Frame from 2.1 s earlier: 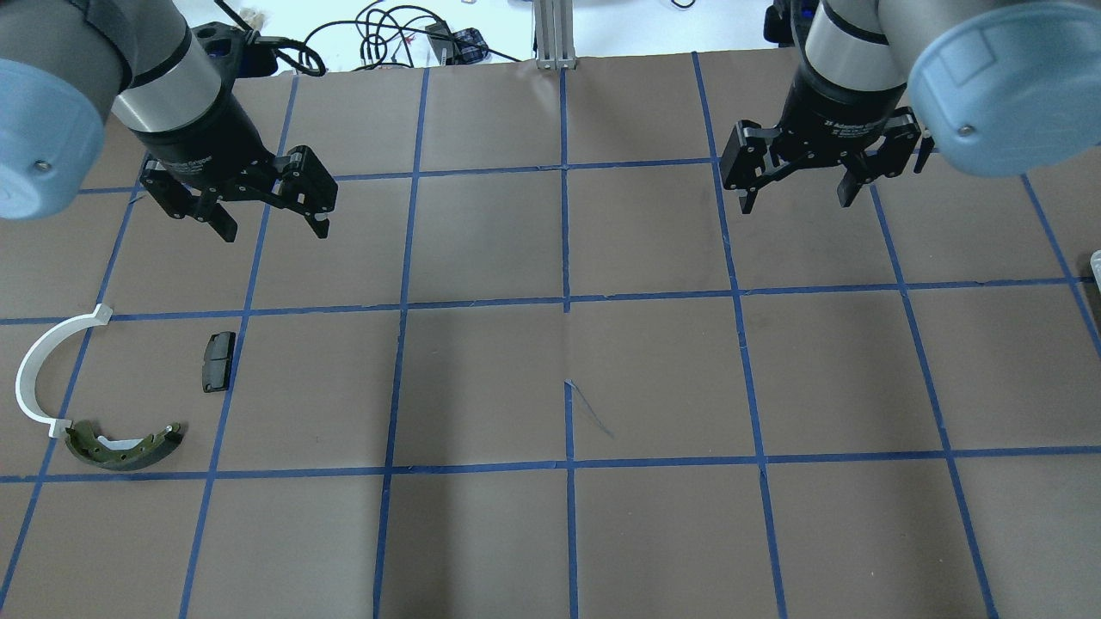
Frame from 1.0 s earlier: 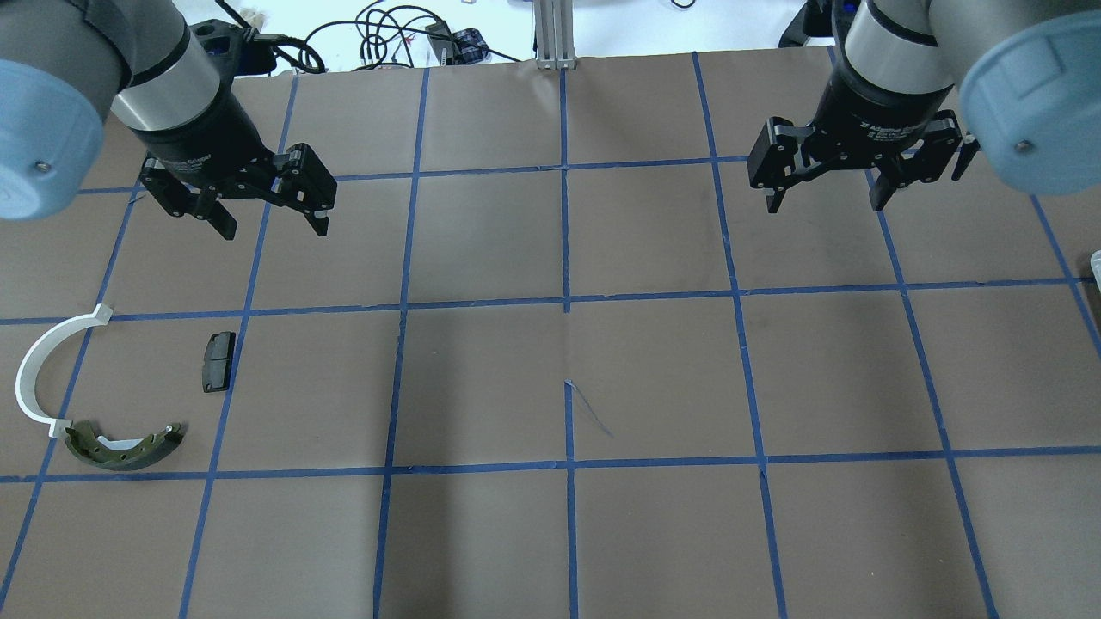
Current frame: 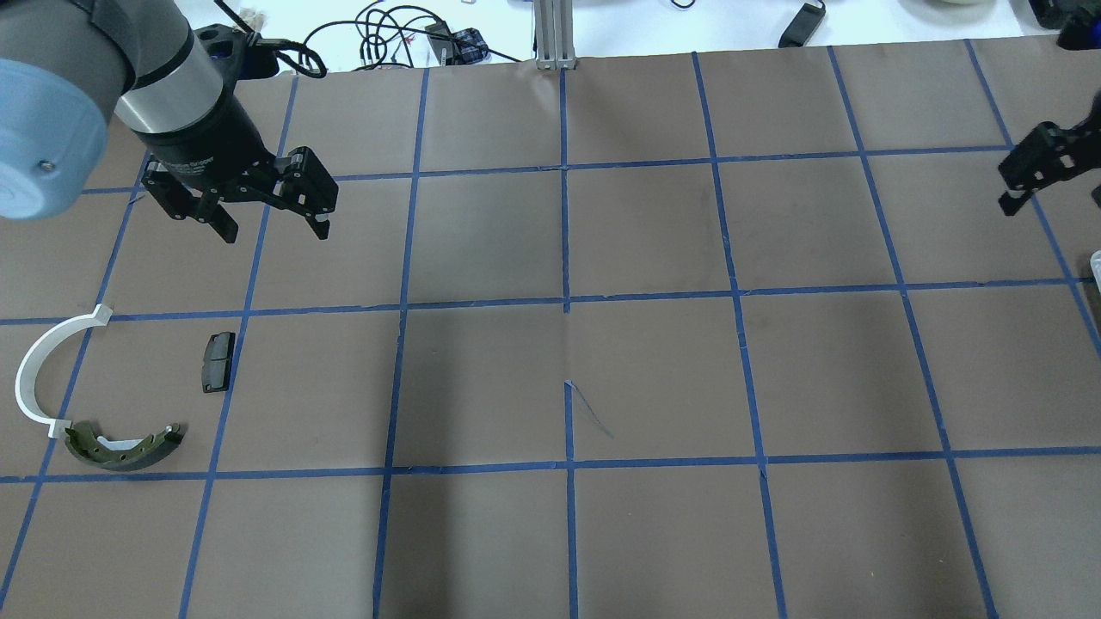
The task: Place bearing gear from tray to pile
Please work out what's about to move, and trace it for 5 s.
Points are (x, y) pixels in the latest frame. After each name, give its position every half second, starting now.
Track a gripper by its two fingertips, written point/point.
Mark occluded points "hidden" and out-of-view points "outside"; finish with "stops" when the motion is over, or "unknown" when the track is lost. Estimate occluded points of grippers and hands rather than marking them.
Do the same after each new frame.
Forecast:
robot's left gripper: (243, 236)/(326, 232) (243, 234)/(326, 230) (240, 234)/(323, 230) (240, 233)/(323, 229) (240, 235)/(324, 232) (244, 247)/(327, 243) (245, 251)/(328, 247) (246, 258)/(329, 254) stops
robot's right gripper: (1012, 207)/(1099, 202) outside outside outside outside outside outside outside outside outside outside

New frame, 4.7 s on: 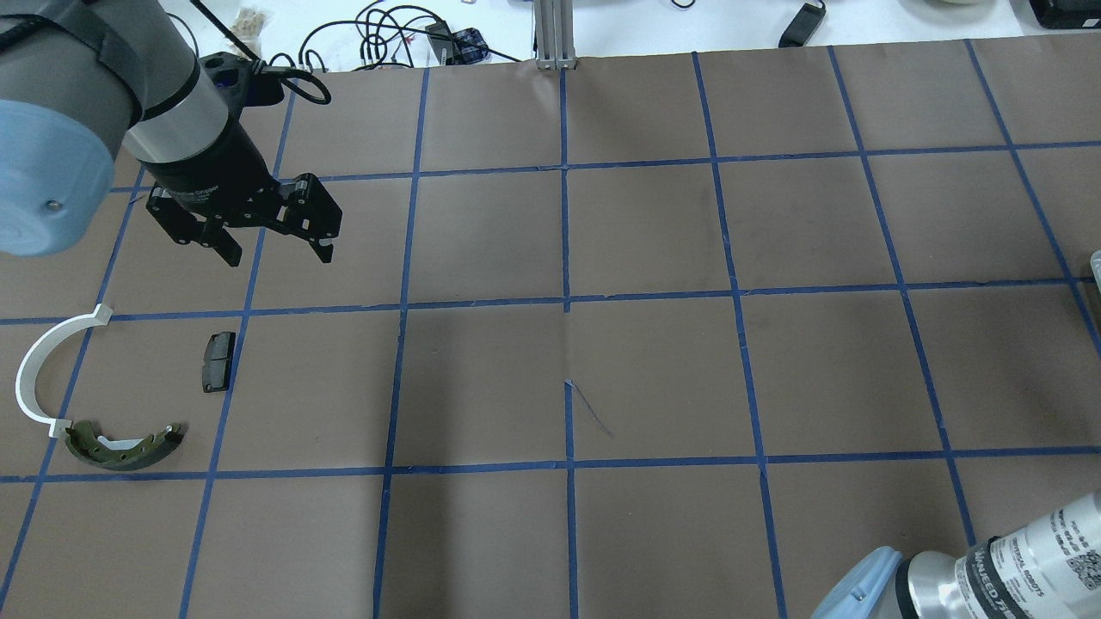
robot's left gripper: (247, 260)/(329, 256) (245, 260)/(328, 257) (244, 259)/(328, 255) (244, 259)/(327, 255) (243, 259)/(327, 255) (243, 260)/(327, 256) (244, 264)/(327, 261) (256, 274)/(338, 269) (379, 308)/(453, 309) (461, 356)/(526, 360) (480, 375)/(542, 380)
robot's right gripper: outside outside (945, 305)/(964, 304) (789, 352)/(808, 352) (638, 366)/(655, 367) (536, 372)/(553, 374) (526, 348)/(562, 349) (676, 277)/(740, 265) (911, 245)/(969, 218) (1058, 274)/outside outside

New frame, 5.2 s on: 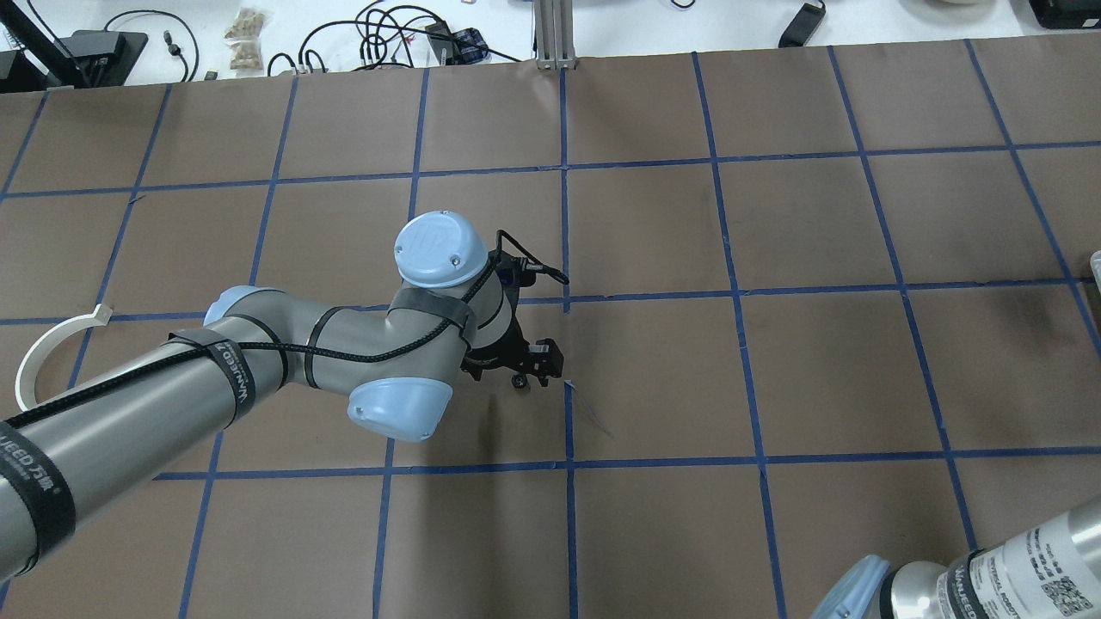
small black bearing gear: (520, 380) (520, 380) (518, 381) (461, 341) (389, 289) (331, 253) (185, 298) (156, 347) (160, 354) (163, 362) (163, 363)
robot's left gripper: (484, 375)/(545, 380) (490, 381)/(543, 386) (507, 385)/(528, 387) (494, 361)/(510, 363) (409, 283)/(426, 285) (241, 259)/(257, 260) (155, 323)/(170, 322) (156, 351)/(172, 351) (125, 361)/(167, 360) (93, 354)/(153, 357) (99, 325)/(157, 328)
robot's right gripper: outside outside outside outside outside outside outside (998, 266)/(1007, 255) (837, 273)/(850, 264) (690, 308)/(706, 303) (564, 344)/(581, 343)

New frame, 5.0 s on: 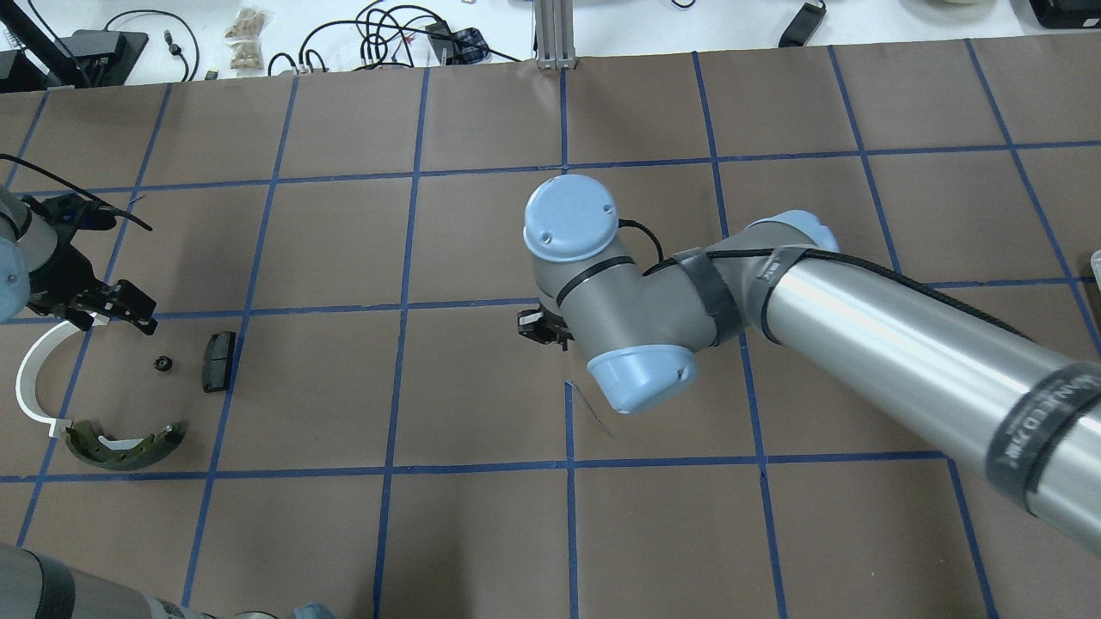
small black bearing gear: hidden hidden (537, 358) (537, 358) (537, 358) (537, 358) (537, 358) (535, 356) (531, 352) (450, 286) (313, 252)
robot's left gripper: (97, 326)/(156, 330) (139, 287)/(199, 292) (238, 260)/(300, 258) (378, 275)/(443, 269) (482, 318)/(546, 316) (503, 349)/(563, 349) (513, 351)/(562, 351) (526, 355)/(549, 355) (525, 352)/(540, 353) (448, 283)/(464, 284) (297, 251)/(312, 251)
robot's right gripper: (570, 342)/(586, 341) (535, 355)/(551, 356) (556, 292)/(616, 290) (780, 188)/(869, 177) (946, 157)/(1071, 138) (960, 142)/(1092, 122) (955, 149)/(1082, 125) (928, 149)/(1050, 135) (839, 187)/(942, 189) (746, 235)/(837, 237) (760, 203)/(850, 199)

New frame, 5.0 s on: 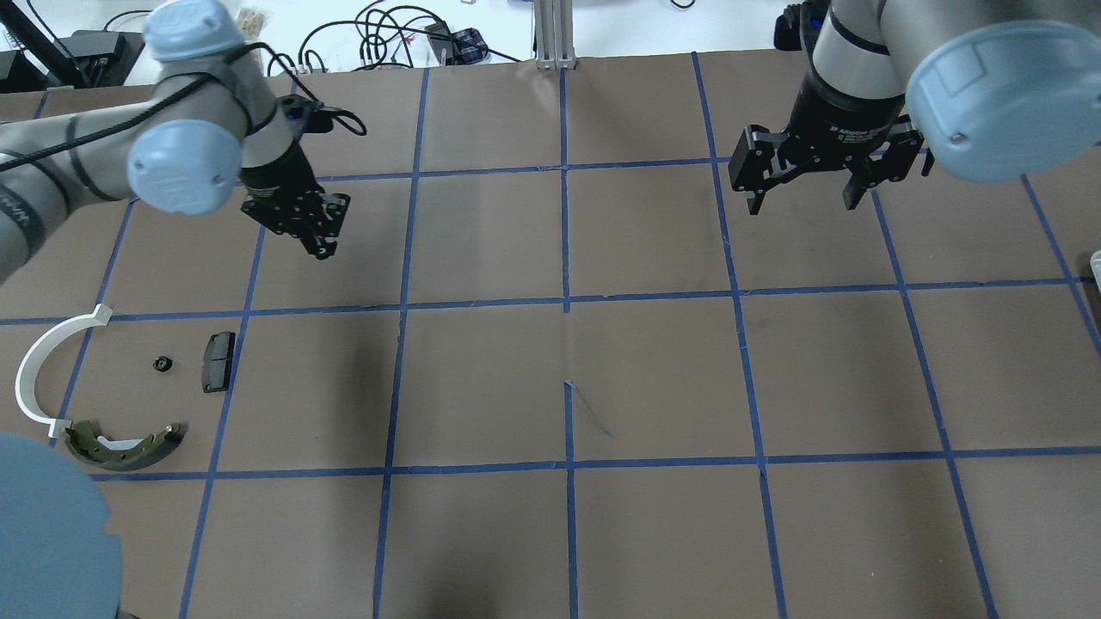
small black bearing gear: (322, 251) (195, 268) (120, 312) (110, 348) (126, 356) (138, 361) stops
robot's left gripper: (306, 250)/(321, 251) (194, 265)/(209, 266) (117, 311)/(130, 311) (110, 348)/(122, 348) (127, 358)/(139, 358) (137, 360)/(149, 360) (140, 360)/(151, 360) (129, 359)/(153, 359) (94, 309)/(142, 310) (113, 203)/(178, 199) (227, 168)/(306, 167)

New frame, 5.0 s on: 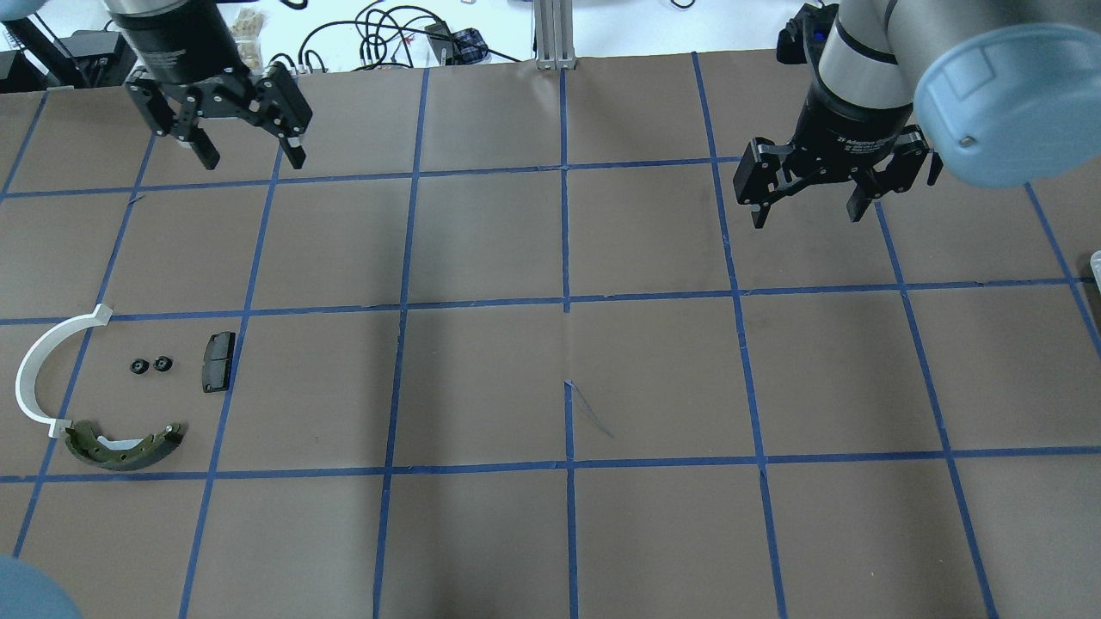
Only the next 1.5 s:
robot's left gripper: (219, 167)/(297, 166) (286, 215)/(365, 216) (274, 240)/(357, 241) (266, 263)/(350, 265)
robot's right gripper: (761, 219)/(850, 214) (765, 186)/(857, 181) stops

